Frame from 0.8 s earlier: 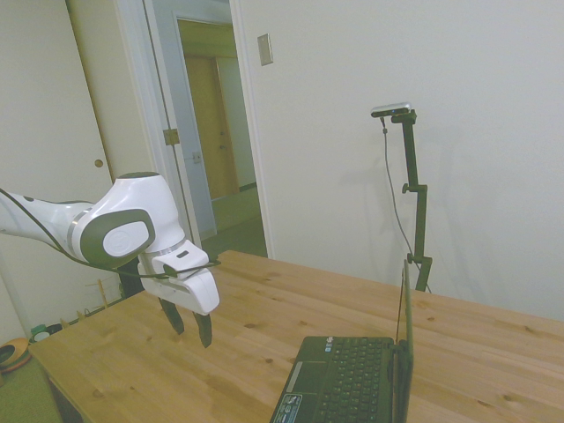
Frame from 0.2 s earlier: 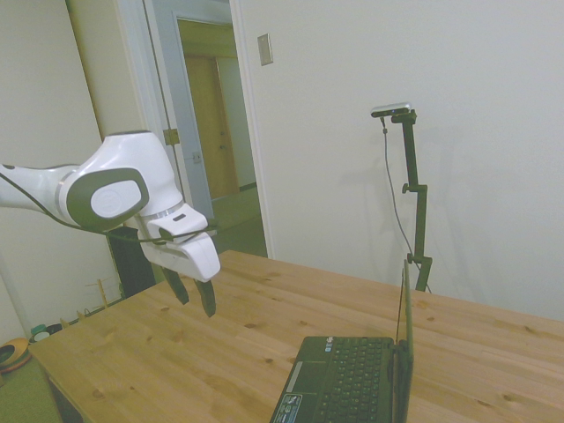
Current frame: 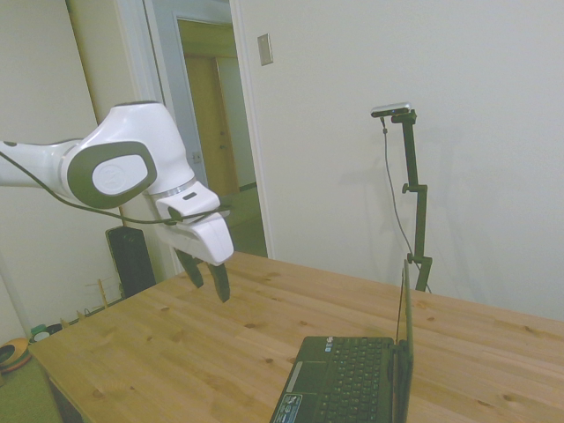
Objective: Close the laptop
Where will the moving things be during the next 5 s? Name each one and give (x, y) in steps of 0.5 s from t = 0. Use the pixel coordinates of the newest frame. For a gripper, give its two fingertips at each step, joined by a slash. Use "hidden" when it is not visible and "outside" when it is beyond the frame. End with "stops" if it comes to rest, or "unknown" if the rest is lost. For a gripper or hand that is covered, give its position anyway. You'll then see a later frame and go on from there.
black laptop: (352, 377) (352, 377) (352, 377) (352, 377) (352, 377) (352, 377) (352, 377) (352, 377) (350, 377) (339, 377) (335, 378)
gripper: (225, 296)/(202, 283) (295, 263)/(268, 247) (381, 254)/(344, 235) (475, 310)/(422, 276) (553, 357)/(485, 313) (515, 334)/(459, 301) (500, 349)/(454, 318) (478, 349)/(450, 329) (413, 314)/(412, 314) (339, 303)/(339, 303) (311, 311)/(311, 311)

